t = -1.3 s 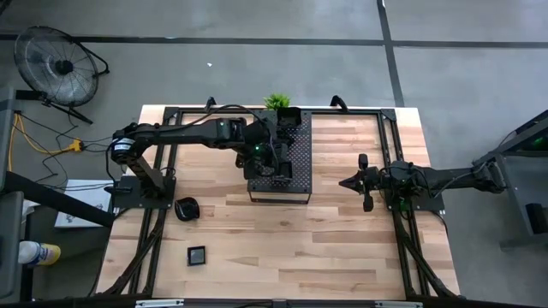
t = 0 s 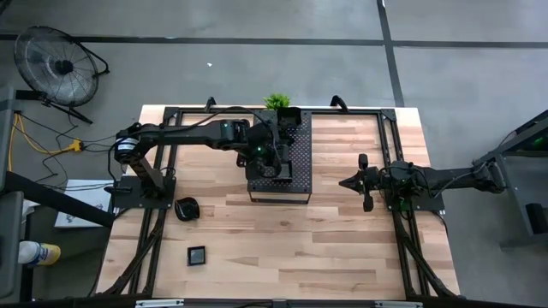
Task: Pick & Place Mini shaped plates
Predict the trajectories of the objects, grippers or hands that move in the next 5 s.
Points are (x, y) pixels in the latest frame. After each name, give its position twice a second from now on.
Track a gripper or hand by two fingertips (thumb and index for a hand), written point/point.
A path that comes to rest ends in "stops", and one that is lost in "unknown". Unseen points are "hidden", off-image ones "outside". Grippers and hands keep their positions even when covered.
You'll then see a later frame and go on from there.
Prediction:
robot's left gripper: (276, 164)/(276, 165) (278, 164)/(273, 165) (278, 164)/(273, 165) (275, 159)/(270, 160) (277, 164)/(271, 165) (278, 158)/(273, 159) (284, 153)/(279, 154) (284, 157)/(279, 157) (287, 157)/(281, 158) (288, 152)/(283, 153) (285, 149)/(280, 149)

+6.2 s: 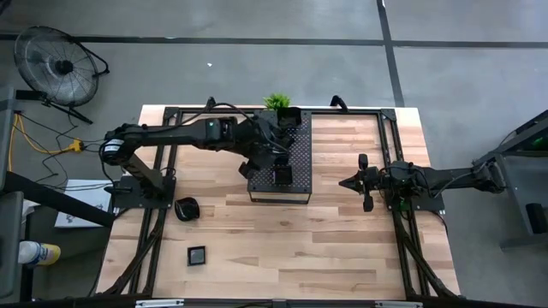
robot's left gripper: (280, 147)/(273, 159) (279, 148)/(274, 161) (281, 150)/(277, 164) (280, 152)/(276, 164) (278, 154)/(275, 164) (279, 155)/(276, 164) (278, 156)/(276, 164) stops

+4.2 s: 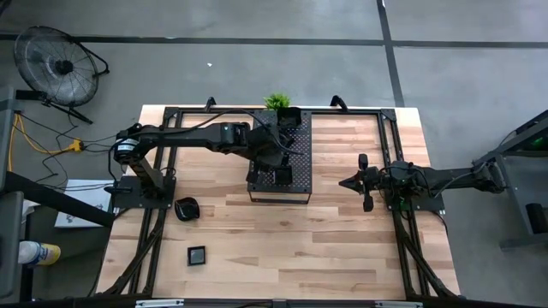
robot's left gripper: (277, 158)/(275, 163) (275, 158)/(275, 161) (275, 159)/(275, 159) (277, 158)/(277, 158) (277, 162)/(277, 162) (276, 180)/(276, 180) (275, 180)/(275, 180) (271, 183)/(271, 183) (271, 172)/(271, 172) (273, 169)/(273, 169) (273, 168)/(273, 168)

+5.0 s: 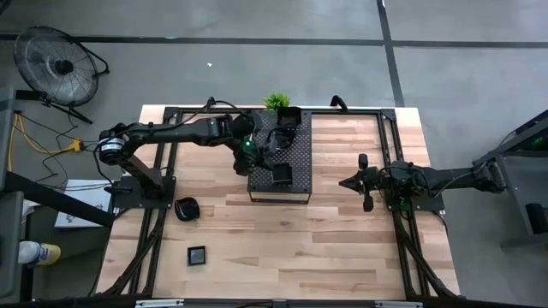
robot's left gripper: (273, 168)/(273, 168) (275, 168)/(275, 168) (277, 169)/(277, 169) (277, 168)/(277, 168) (280, 165)/(276, 167) (274, 165)/(270, 167) (239, 162)/(235, 166) (209, 193)/(206, 198) (200, 212)/(198, 218) (196, 216)/(195, 222) (194, 216)/(194, 221)

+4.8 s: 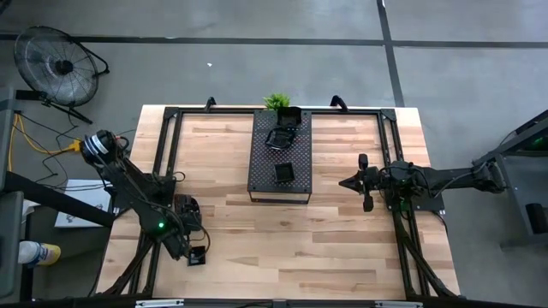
black fan-shaped mini plate: (187, 209) (199, 210) (211, 210) (223, 211) (240, 188) (258, 155) (273, 133) (277, 136) (285, 147) (280, 140) (279, 136)
robot's left gripper: (194, 216)/(194, 222) (193, 218)/(193, 220) (197, 221)/(197, 221) (218, 223)/(218, 223) (237, 199)/(237, 199) (266, 159)/(266, 159) (277, 138)/(277, 138) (284, 140)/(284, 140) (287, 158)/(287, 158) (265, 147)/(264, 147) (264, 139)/(264, 139)

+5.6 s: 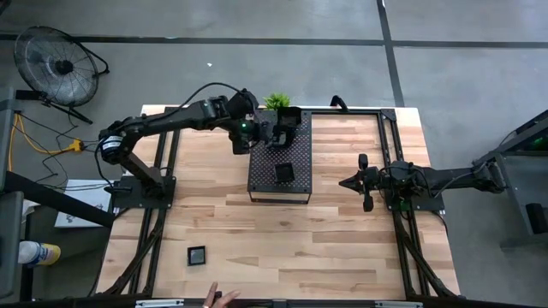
human hand: (239, 292)/(215, 283) (242, 290)/(217, 281) (244, 290)/(222, 280) (241, 293)/(221, 280) (239, 295)/(220, 281) (235, 300)/(219, 282) (231, 303)/(217, 283) (226, 305)/(215, 287) outside outside outside
robot's left gripper: (267, 138)/(267, 138) (268, 136)/(268, 136) (267, 137)/(267, 137) (269, 137)/(269, 137) (269, 136)/(269, 136) (272, 136)/(268, 135) (274, 133)/(268, 133) (272, 129)/(266, 129) (262, 120)/(255, 121) (228, 145)/(222, 152) (225, 169)/(221, 176)

